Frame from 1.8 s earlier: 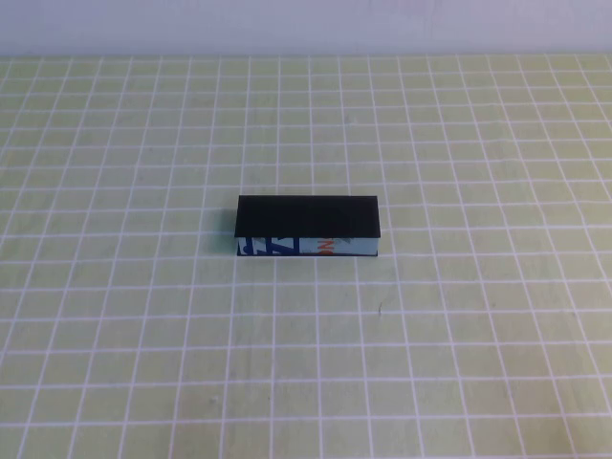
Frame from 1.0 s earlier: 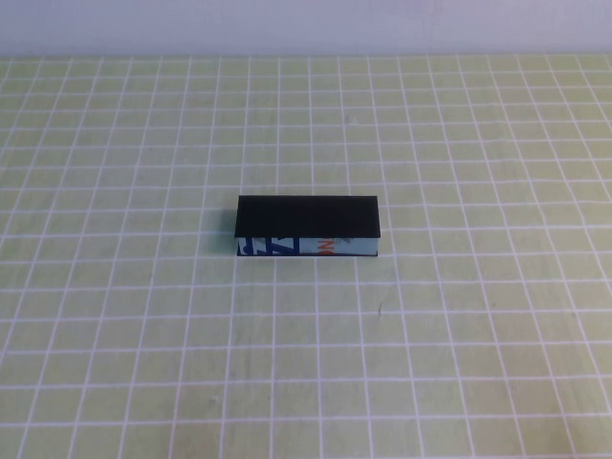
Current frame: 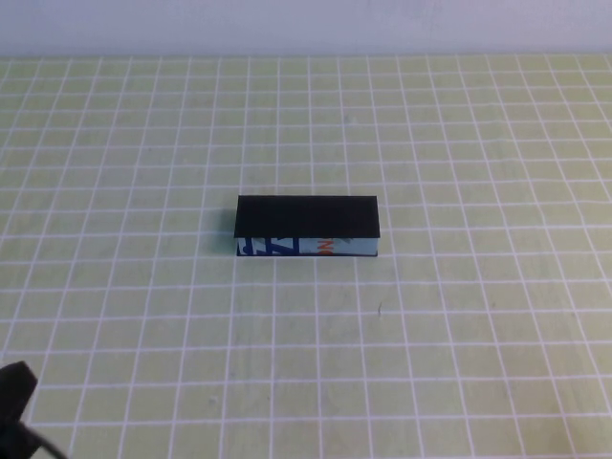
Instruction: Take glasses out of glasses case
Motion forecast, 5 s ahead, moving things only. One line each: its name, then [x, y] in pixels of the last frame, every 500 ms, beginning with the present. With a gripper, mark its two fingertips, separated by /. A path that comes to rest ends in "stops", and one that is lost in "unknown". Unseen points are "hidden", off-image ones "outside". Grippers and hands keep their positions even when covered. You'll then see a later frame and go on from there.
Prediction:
robot's left gripper: [15, 380]/[15, 380] [179, 195]/[179, 195] [283, 158]/[283, 158] [281, 144]/[281, 144] [276, 169]/[276, 169] [272, 177]/[272, 177] [272, 185]/[272, 185] [277, 189]/[277, 189] [284, 192]/[284, 192] [283, 193]/[283, 193] [285, 182]/[285, 182]
robot's right gripper: outside outside outside outside outside [514, 245]/[514, 245] [333, 250]/[333, 250] [334, 237]/[335, 236] [314, 256]/[322, 230] [309, 248]/[317, 223] [308, 249]/[316, 223]

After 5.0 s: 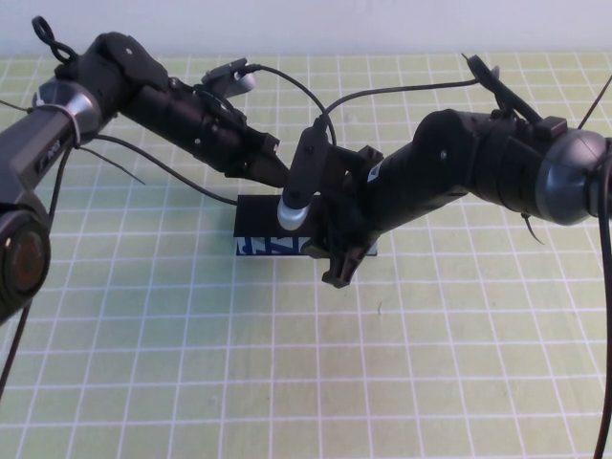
robot's left gripper: [285, 182]/[285, 182] [290, 207]/[290, 207] [291, 207]/[291, 207] [291, 207]/[291, 207] [290, 204]/[290, 204] [286, 201]/[286, 201] [231, 99]/[231, 99] [252, 241]/[252, 241] [259, 228]/[259, 228] [256, 218]/[256, 218] [256, 219]/[256, 219]
robot's right gripper: [308, 249]/[316, 223] [309, 252]/[316, 227] [312, 262]/[313, 235] [311, 249]/[312, 224] [308, 237]/[309, 225] [306, 212]/[306, 210] [304, 212]/[304, 210] [302, 212]/[302, 210] [301, 212]/[301, 211] [299, 212]/[300, 210] [289, 206]/[300, 177]

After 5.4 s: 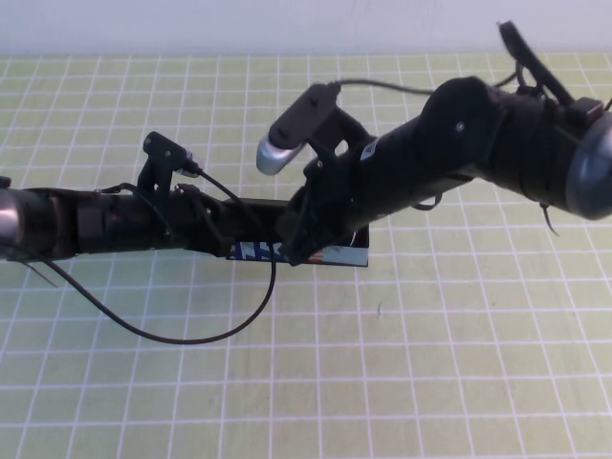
black glasses case with blue printed sides: [298, 231] [297, 225] [299, 219] [300, 212] stops
robot's right gripper: [281, 225]/[283, 223] [313, 206]/[313, 206] [304, 177]/[304, 176] [313, 190]/[313, 190] [300, 193]/[300, 193] [298, 246]/[307, 228] [299, 233]/[302, 210] [292, 237]/[295, 215] [296, 236]/[299, 213] [299, 240]/[302, 217] [295, 234]/[299, 211]

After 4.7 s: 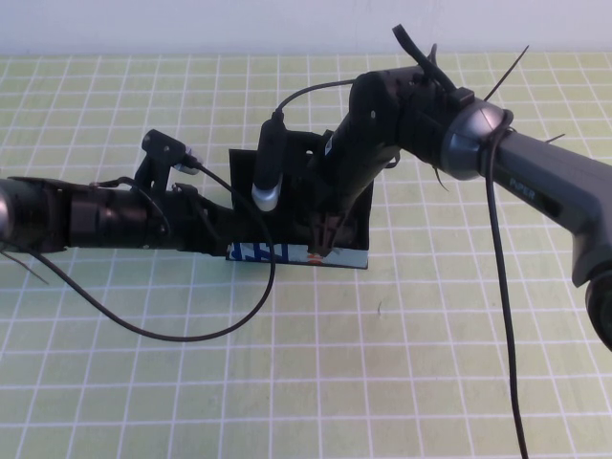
black-framed glasses: [302, 231] [302, 231] [302, 231] [302, 230] [305, 221] [312, 198] [343, 137] [459, 150] [493, 231] [466, 263] [466, 263]
robot's left gripper: [254, 226]/[254, 226] [254, 227]/[254, 227] [264, 228]/[264, 228] [239, 199]/[239, 199] [183, 175]/[183, 175] [185, 170]/[185, 170] [179, 144]/[179, 144] [203, 121]/[203, 121] [287, 182]/[287, 182] [266, 187]/[266, 187] [214, 100]/[214, 100]
robot's right gripper: [296, 234]/[299, 212] [297, 232]/[300, 210] [298, 239]/[301, 217] [299, 236]/[301, 219] [297, 229]/[297, 226] [301, 206]/[301, 204] [313, 142]/[314, 140] [524, 105]/[527, 104] [476, 219]/[477, 219] [457, 241]/[476, 243] [488, 215]/[491, 215]

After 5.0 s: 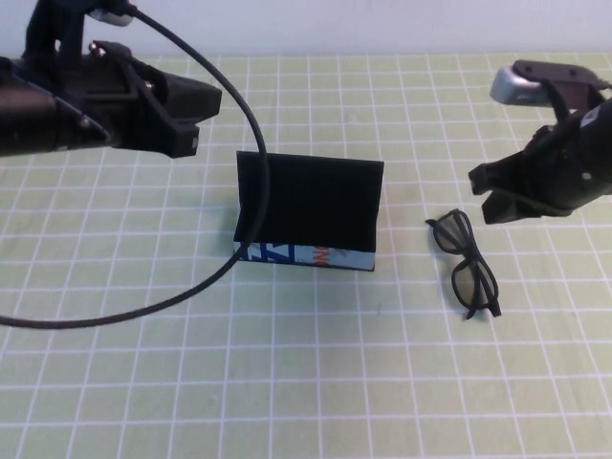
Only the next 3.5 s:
robot's left gripper: [214, 100]/[214, 100] [57, 179]/[57, 179] [22, 358]/[22, 358] [20, 386]/[20, 386] stops
robot's right gripper: [488, 215]/[491, 215] outside outside outside outside outside outside outside

